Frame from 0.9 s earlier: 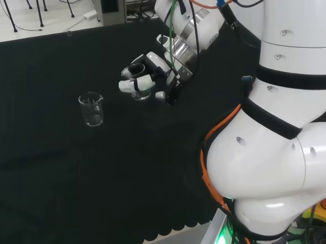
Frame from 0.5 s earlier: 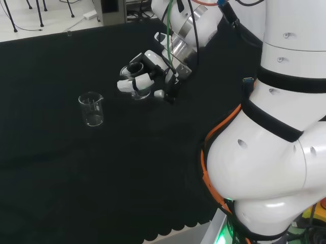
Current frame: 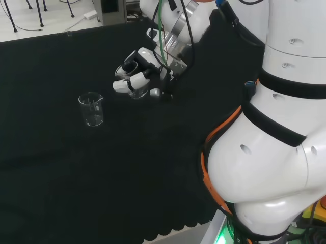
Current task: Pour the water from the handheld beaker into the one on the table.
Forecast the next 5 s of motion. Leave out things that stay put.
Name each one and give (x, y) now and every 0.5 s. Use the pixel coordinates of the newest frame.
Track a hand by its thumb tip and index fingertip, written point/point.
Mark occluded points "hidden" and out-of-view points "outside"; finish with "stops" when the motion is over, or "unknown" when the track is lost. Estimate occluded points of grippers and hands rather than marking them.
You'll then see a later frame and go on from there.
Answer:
clear glass beaker: (132, 80) (125, 84) (114, 84) (108, 83) (106, 82) (106, 82) (107, 82) (107, 83) (104, 82) (106, 83) (107, 83)
white and black robot hand: (115, 87)/(118, 73) (107, 94)/(112, 79) (98, 96)/(103, 80) (94, 96)/(98, 78) (94, 96)/(97, 78) (95, 97)/(98, 78) (97, 99)/(99, 80) (99, 100)/(100, 81) (97, 101)/(98, 81) (101, 102)/(101, 82) (102, 102)/(101, 82)

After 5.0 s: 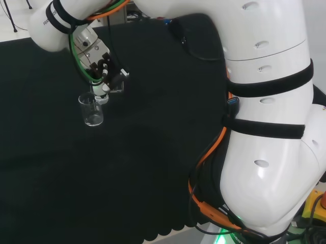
clear glass beaker: (107, 83) (106, 83) (105, 85) (104, 85) (103, 86) (102, 87) (103, 87) (101, 87) (100, 86) (101, 82) (103, 78)
white and black robot hand: (102, 102)/(101, 82) (101, 103)/(101, 83) (100, 103)/(99, 84) (100, 104)/(99, 85) (99, 104)/(98, 85) (98, 105)/(97, 85) (98, 105)/(97, 85) (97, 105)/(96, 85) (95, 104)/(94, 85) (94, 101)/(95, 81) (93, 97)/(96, 77)

